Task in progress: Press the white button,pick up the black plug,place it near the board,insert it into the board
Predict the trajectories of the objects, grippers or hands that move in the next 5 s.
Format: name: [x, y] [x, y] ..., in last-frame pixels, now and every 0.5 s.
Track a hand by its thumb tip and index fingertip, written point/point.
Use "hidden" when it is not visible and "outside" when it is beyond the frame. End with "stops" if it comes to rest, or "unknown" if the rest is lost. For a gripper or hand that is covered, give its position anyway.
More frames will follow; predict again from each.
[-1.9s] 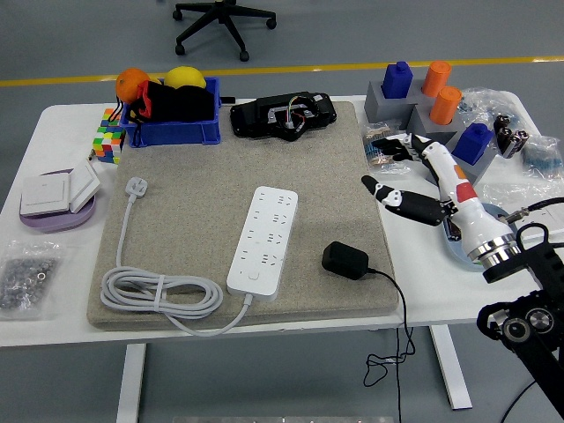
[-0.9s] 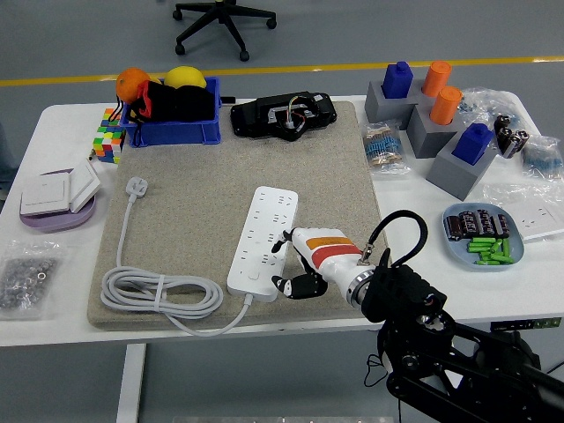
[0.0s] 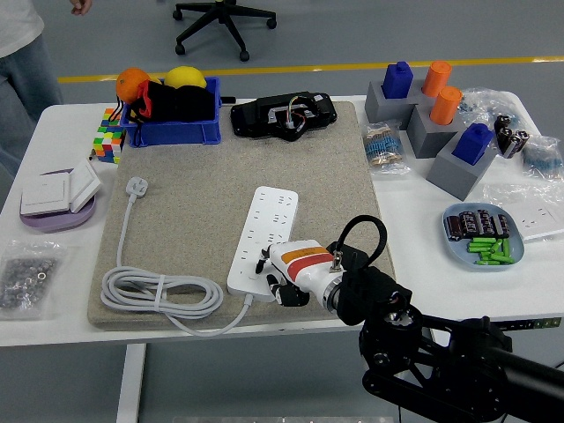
black power plug: [345, 260] [345, 260] [345, 260] [345, 260] [345, 260] [345, 260] [345, 260] [345, 260] [345, 260] [345, 259] [339, 250]
white and black robot hand: [269, 277]/[257, 271] [267, 276]/[256, 272] [269, 274]/[257, 273] [266, 271]/[254, 268] [271, 236]/[257, 230] [284, 233]/[282, 190] [307, 253]/[318, 195] [327, 271]/[337, 215] [335, 276]/[336, 232] [339, 275]/[336, 239] [333, 267]/[331, 231]
human hand on the left: [74, 11]/[84, 13] outside outside [22, 115]/[18, 122] [48, 136]/[19, 153] [59, 144]/[19, 162] stops
human hand on the right: outside outside [237, 201]/[303, 207] [246, 207]/[300, 211] [248, 206]/[300, 202] stops

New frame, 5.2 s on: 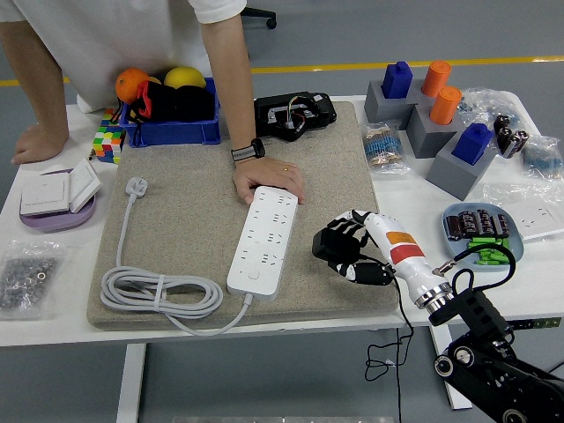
black power plug: [336, 246] [304, 245] [272, 252] [271, 250] [278, 249] [281, 247] [283, 250] [284, 255] stops
white and black robot hand: [330, 263]/[328, 226] [300, 262]/[293, 225] [269, 269]/[257, 233] [268, 268]/[255, 232] [275, 267]/[264, 231] [278, 265]/[267, 230] [279, 267]/[267, 232] [279, 271]/[268, 237] [279, 271]/[268, 236] [270, 276]/[268, 240] [265, 272]/[266, 234]

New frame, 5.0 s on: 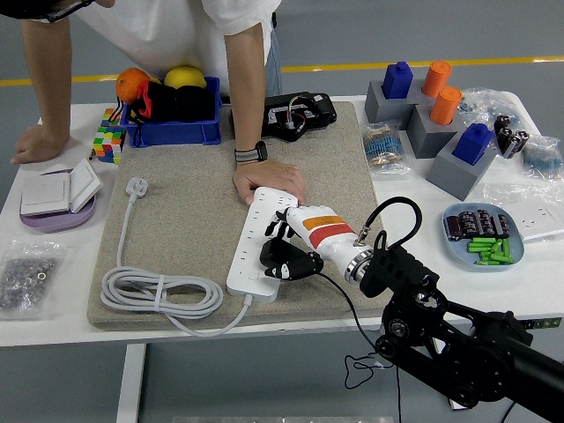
white and black robot hand: [265, 272]/[266, 234] [254, 273]/[253, 219] [288, 283]/[281, 222] [304, 290]/[297, 245] [282, 292]/[282, 249] [273, 293]/[272, 250] [264, 291]/[258, 252] [255, 289]/[245, 255] [248, 284]/[238, 250] [261, 245]/[258, 205] [286, 184]/[295, 133]
human hand on the left: [62, 147]/[18, 162] [62, 147]/[18, 162] [62, 147]/[18, 162] [62, 147]/[18, 163] [62, 147]/[18, 163] [62, 147]/[18, 163] [62, 147]/[18, 163] [62, 147]/[18, 163] [62, 147]/[19, 162] [58, 145]/[19, 162] [51, 143]/[19, 161]

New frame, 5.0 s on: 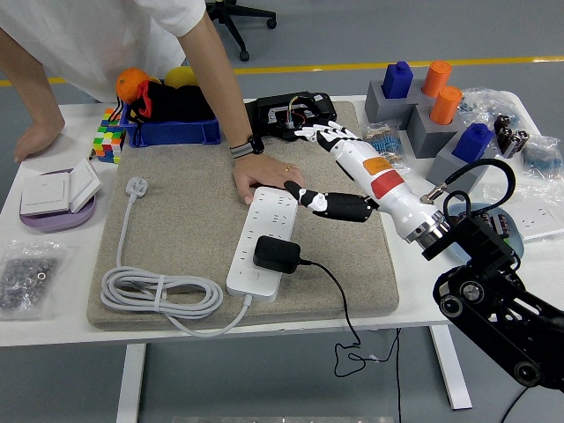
white and black robot hand: [286, 184]/[295, 133] [363, 166]/[375, 120] [404, 166]/[419, 125] [419, 168]/[436, 132] [433, 176]/[451, 143] [442, 180]/[463, 150] [448, 181]/[471, 152] [447, 182]/[470, 154] [449, 178]/[471, 151] stops

